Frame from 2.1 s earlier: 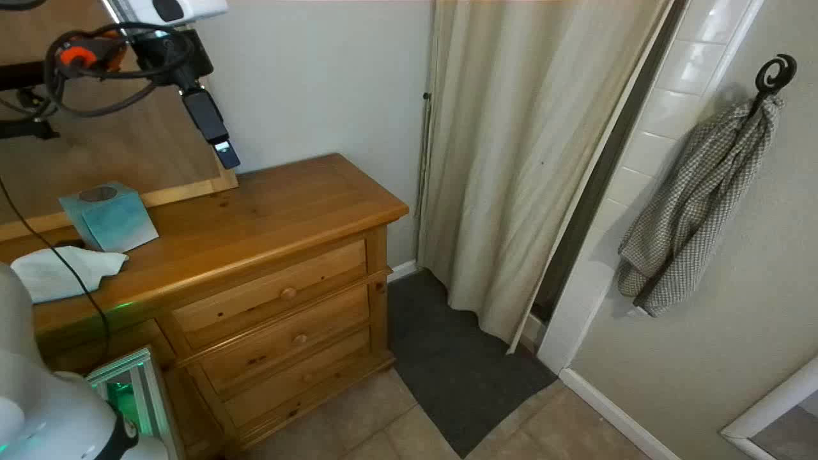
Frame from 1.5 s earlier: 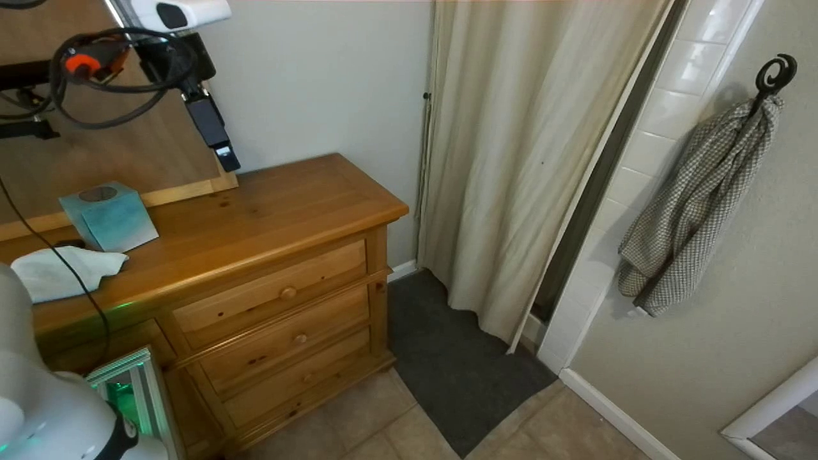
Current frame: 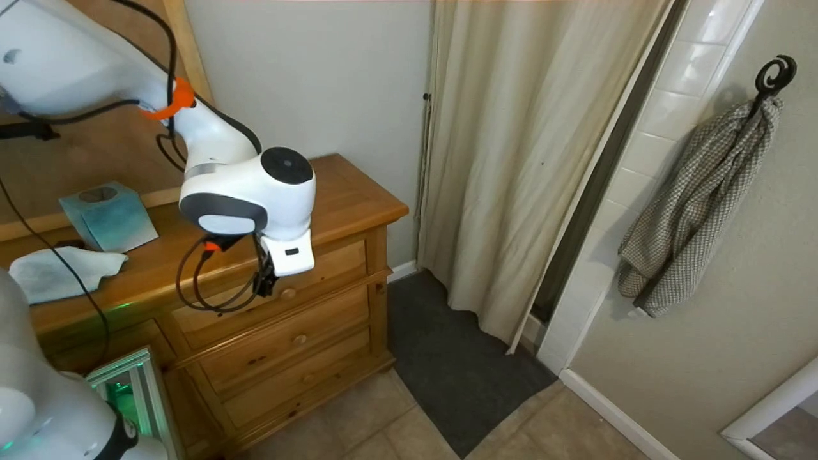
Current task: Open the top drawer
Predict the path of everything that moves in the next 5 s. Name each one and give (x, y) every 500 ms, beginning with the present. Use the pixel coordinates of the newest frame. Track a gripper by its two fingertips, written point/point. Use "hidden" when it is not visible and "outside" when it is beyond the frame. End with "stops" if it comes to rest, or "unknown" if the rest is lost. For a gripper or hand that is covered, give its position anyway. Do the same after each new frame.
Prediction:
gripper: (269, 292)/(290, 261) (269, 291)/(291, 260) (254, 297)/(284, 273) (248, 311)/(281, 295) (250, 310)/(283, 294) (256, 309)/(290, 295) (266, 302)/(298, 291) stops

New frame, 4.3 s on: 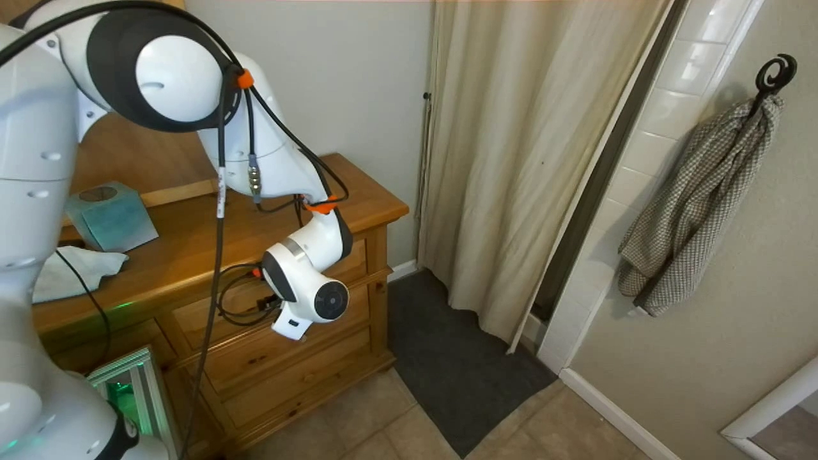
gripper: (266, 302)/(298, 292) (265, 305)/(296, 295) (267, 303)/(294, 294) (280, 299)/(292, 295) (279, 299)/(280, 298) (275, 301)/(281, 298) (270, 306)/(293, 297) (272, 306)/(302, 294) (271, 299)/(300, 287) (272, 300)/(296, 290) (278, 299)/(293, 293)

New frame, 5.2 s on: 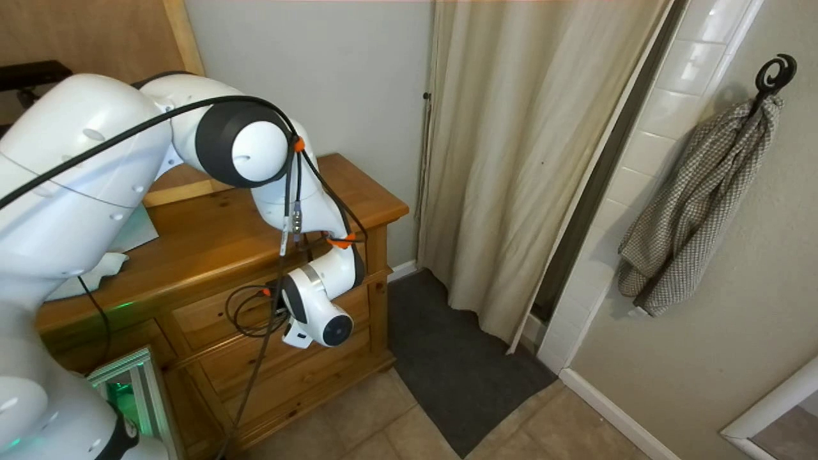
gripper: (278, 299)/(293, 293) (279, 302)/(295, 296) (286, 316)/(302, 311) (285, 342)/(303, 337) (255, 424)/(276, 419) outside outside/(339, 444) (300, 425)/(338, 396) (314, 410)/(348, 378) (329, 344)/(350, 310) (314, 321)/(328, 287)

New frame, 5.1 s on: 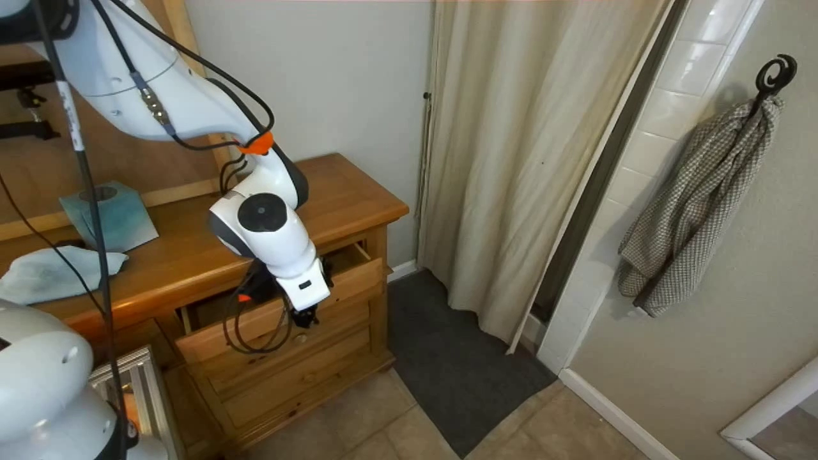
gripper: (315, 321)/(329, 287) (311, 319)/(323, 285) (297, 310)/(305, 277) (292, 310)/(294, 277) (289, 318)/(287, 286) (286, 319)/(282, 289) (282, 332)/(276, 303) (284, 336)/(278, 308) (287, 340)/(281, 312) (291, 350)/(286, 322) (292, 357)/(288, 328)

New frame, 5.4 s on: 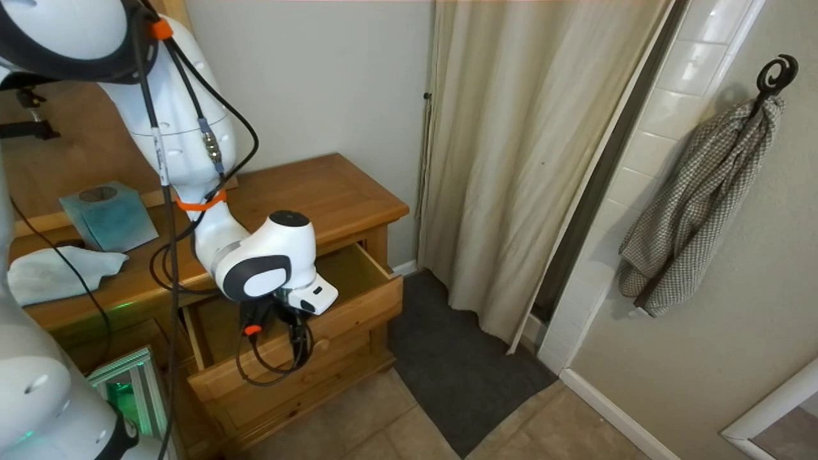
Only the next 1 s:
gripper: (300, 362)/(295, 334) (301, 360)/(296, 333) (315, 331)/(313, 301)

